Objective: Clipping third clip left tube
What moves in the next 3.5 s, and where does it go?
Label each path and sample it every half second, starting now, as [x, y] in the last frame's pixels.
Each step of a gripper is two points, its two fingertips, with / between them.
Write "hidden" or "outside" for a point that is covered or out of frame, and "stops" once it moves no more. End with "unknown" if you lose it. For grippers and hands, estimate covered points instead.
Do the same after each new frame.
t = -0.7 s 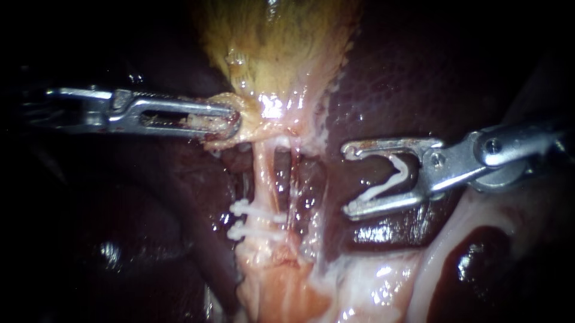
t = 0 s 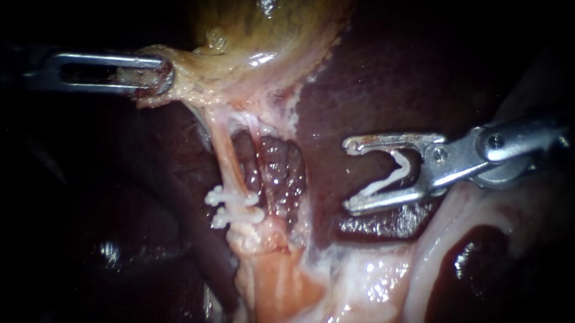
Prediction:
white surgical clip: [383, 173] [345, 178] [308, 182] [271, 185] [237, 180] [212, 173] [206, 163] [209, 152]
right gripper: [343, 144]/[346, 207] [310, 151]/[307, 210] [276, 157]/[268, 212] [242, 162]/[230, 213] [206, 159]/[195, 211] [179, 151]/[166, 204] [173, 149]/[164, 179] [173, 145]/[172, 158]

